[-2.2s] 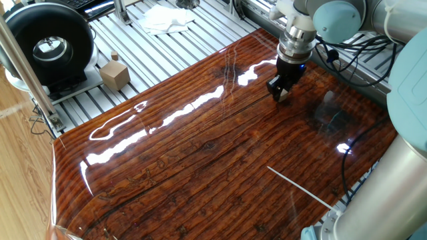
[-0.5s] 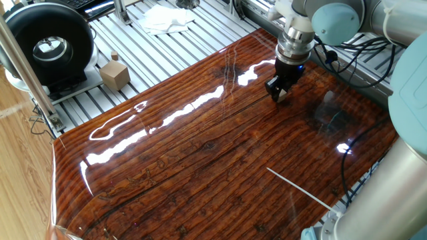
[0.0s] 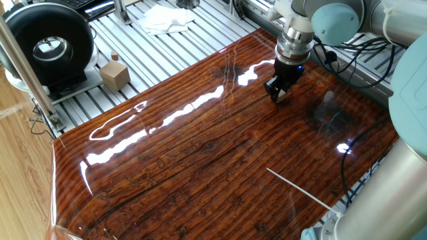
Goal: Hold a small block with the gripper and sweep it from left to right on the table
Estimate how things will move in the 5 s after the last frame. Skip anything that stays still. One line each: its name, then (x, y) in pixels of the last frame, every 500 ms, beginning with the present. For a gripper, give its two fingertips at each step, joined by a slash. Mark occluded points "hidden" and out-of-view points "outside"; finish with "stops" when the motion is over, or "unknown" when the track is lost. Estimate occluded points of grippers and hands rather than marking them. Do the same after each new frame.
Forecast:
small wooden block: (280, 95) (278, 96) (278, 96) (277, 97) (277, 97) (276, 97) (276, 97) (275, 98) (274, 99) stops

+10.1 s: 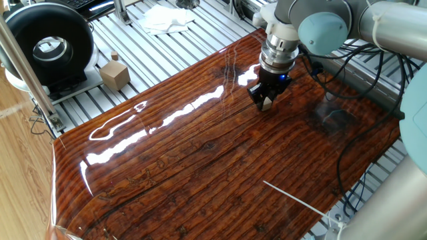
gripper: (258, 107)/(258, 107) (257, 108)/(257, 108) (257, 108)/(257, 108) (257, 108)/(257, 108) (257, 108)/(257, 108) (258, 107)/(258, 107) (262, 108)/(262, 108) (265, 106)/(265, 106) (267, 103)/(267, 103) stops

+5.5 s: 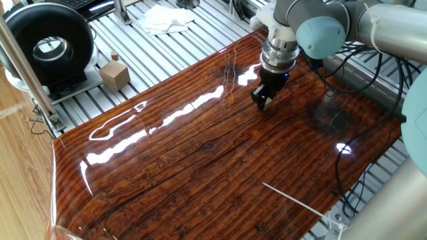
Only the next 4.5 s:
gripper: (263, 103)/(264, 103) (262, 104)/(263, 104) (261, 105)/(262, 105) (260, 106)/(261, 106) (260, 106)/(260, 106) (259, 107)/(259, 107) (258, 107)/(259, 107) stops

